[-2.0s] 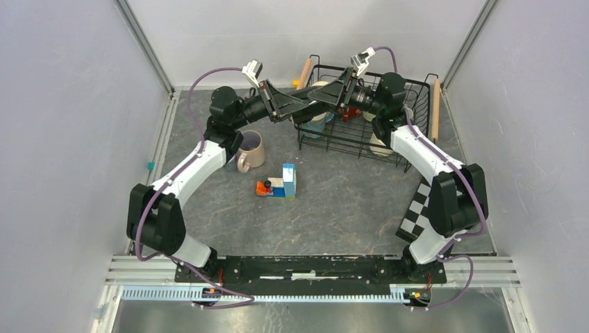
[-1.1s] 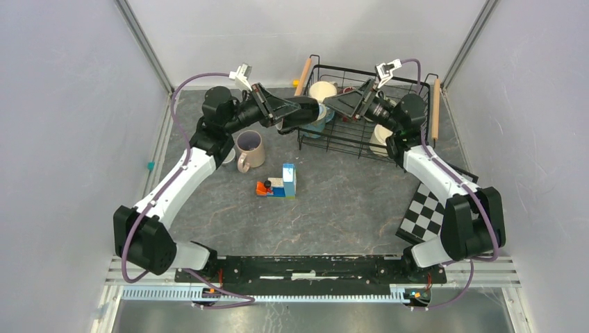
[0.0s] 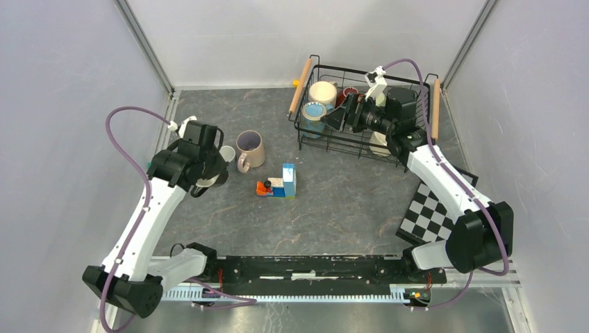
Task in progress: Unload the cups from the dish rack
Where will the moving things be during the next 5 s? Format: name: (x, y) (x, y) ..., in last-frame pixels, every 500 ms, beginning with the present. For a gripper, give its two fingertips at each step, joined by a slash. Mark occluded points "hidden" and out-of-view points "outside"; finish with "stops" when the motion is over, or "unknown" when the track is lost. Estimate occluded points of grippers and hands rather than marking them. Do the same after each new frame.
robot's left gripper: (221, 167)/(223, 165) (214, 172)/(216, 170) (214, 170)/(216, 169) (215, 172)/(217, 171) (212, 174)/(220, 168) (205, 163)/(219, 152) (223, 149)/(245, 135) (257, 146)/(281, 140) (266, 146)/(288, 141) stops
robot's right gripper: (322, 119)/(338, 117) (323, 121)/(340, 118) (324, 123)/(340, 120) (324, 124)/(341, 121) (324, 125)/(341, 121) (324, 124)/(341, 121) (326, 117)/(345, 114) (346, 101)/(371, 99) (359, 102)/(383, 102) (342, 107)/(361, 108) (345, 102)/(355, 104)

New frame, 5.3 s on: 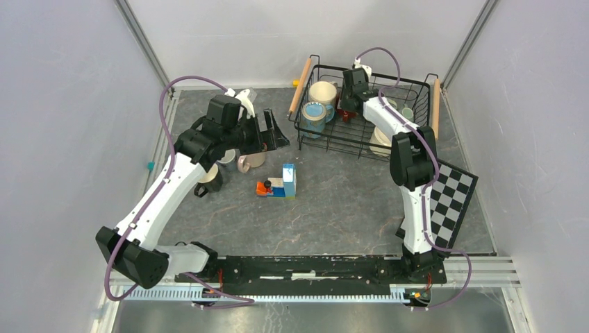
red mug with white interior: (349, 103) (349, 103) (349, 103) (349, 103) (349, 103) (349, 100) (349, 98) (350, 94) (350, 89) (350, 87) (355, 79)
robot's right gripper: (344, 105)/(353, 107) (345, 108)/(353, 110) (344, 116)/(352, 118) (346, 117)/(350, 117) (348, 118)/(352, 118) (349, 115)/(353, 115) (349, 113)/(354, 113) (350, 109)/(354, 108) (350, 104)/(354, 104) (351, 102)/(355, 102) (355, 95)/(359, 95)

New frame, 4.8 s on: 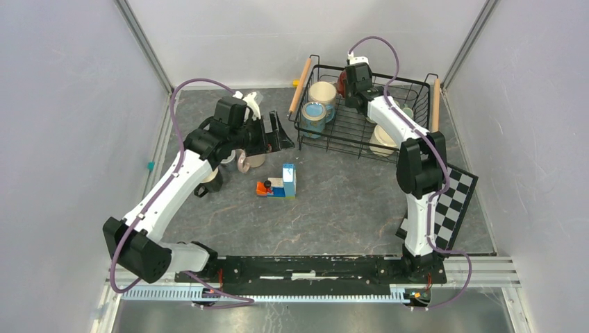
red mug with white interior: (351, 85) (362, 69) (344, 84) (327, 97) (314, 102) (301, 108) (298, 108) (297, 109) (291, 114) (270, 131) (246, 155)
robot's left gripper: (272, 149)/(293, 145) (277, 145)/(298, 139) (285, 134)/(302, 125) (286, 118)/(295, 105) (292, 108)/(290, 96) (294, 104)/(292, 98) (294, 101)/(293, 99) (294, 101)/(293, 99) (291, 101)/(291, 99) (282, 113)/(283, 112) (252, 155)/(254, 154)
robot's right gripper: (352, 100)/(356, 100) (361, 89)/(366, 89) (351, 110)/(356, 110) (326, 121)/(330, 120) (310, 127)/(312, 126) (303, 133)/(304, 131) (299, 132)/(300, 130) (296, 135)/(297, 134) (293, 138)/(299, 130) (304, 136)/(318, 125) (311, 136)/(330, 126)

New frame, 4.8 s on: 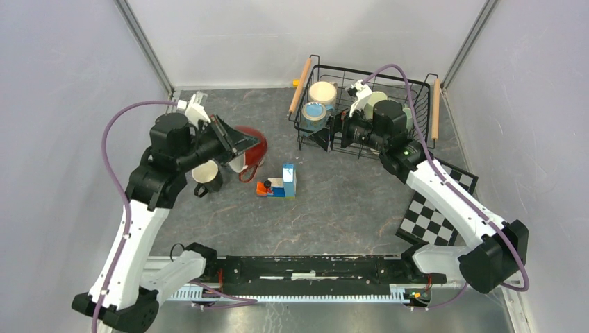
red mug with white interior: (248, 150) (243, 164) (238, 179) (235, 190) stops
robot's left gripper: (258, 140)/(259, 139) (248, 179)/(250, 178) (249, 185)/(251, 184) (252, 187)/(254, 187) (252, 187)/(254, 186) (251, 187)/(253, 186) (251, 185)/(253, 185) (248, 180)/(257, 179) (247, 173)/(260, 171) (249, 159)/(274, 155) (259, 156)/(283, 153)
robot's right gripper: (310, 135)/(329, 125) (312, 136)/(332, 125) (312, 136)/(332, 125) (312, 135)/(333, 123) (312, 136)/(332, 125) (312, 136)/(332, 125) (312, 136)/(332, 125) (312, 136)/(332, 125) (311, 133)/(332, 123) (314, 120)/(337, 112) (357, 105)/(382, 105)

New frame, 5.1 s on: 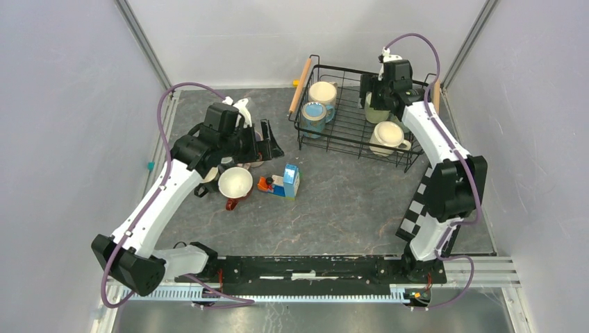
light green mug: (377, 107) (377, 107) (377, 107) (377, 107) (371, 108) (357, 108) (348, 107) stops
robot's right gripper: (361, 102)/(386, 103) (375, 114)/(400, 115) (370, 95)/(394, 97) (371, 96)/(393, 99) (365, 100)/(386, 105) (349, 98)/(370, 103) (337, 104)/(358, 108) (342, 95)/(364, 93) (346, 95)/(365, 91) (342, 110)/(360, 107) (342, 114)/(362, 110)

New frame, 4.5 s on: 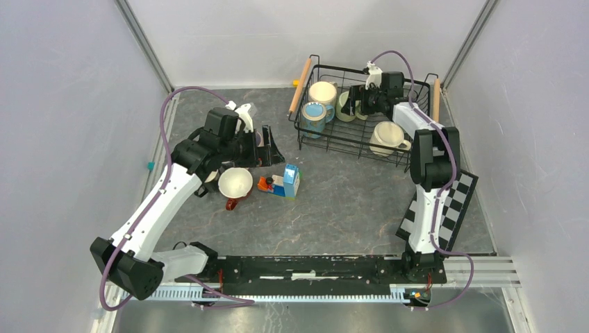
light green mug: (347, 106) (347, 106) (347, 106) (347, 105) (348, 104) (349, 103) (351, 101) (356, 94) (361, 87) (353, 82) (329, 83)
robot's left gripper: (261, 161)/(284, 160) (261, 161)/(284, 160) (261, 161)/(284, 160) (262, 162)/(285, 161) (263, 163)/(286, 161) (263, 163)/(286, 161) (264, 163)/(287, 161) (271, 159)/(292, 154) (280, 143)/(298, 135) (291, 128)/(306, 117) (294, 102)/(303, 90)
robot's right gripper: (342, 110)/(360, 107) (341, 115)/(362, 111) (345, 110)/(366, 103) (344, 110)/(363, 102) (349, 116)/(362, 112) (349, 116)/(360, 114) (353, 116)/(356, 115) (359, 111)/(362, 111) (368, 102)/(372, 101) (356, 98)/(359, 97) (329, 100)/(332, 99)

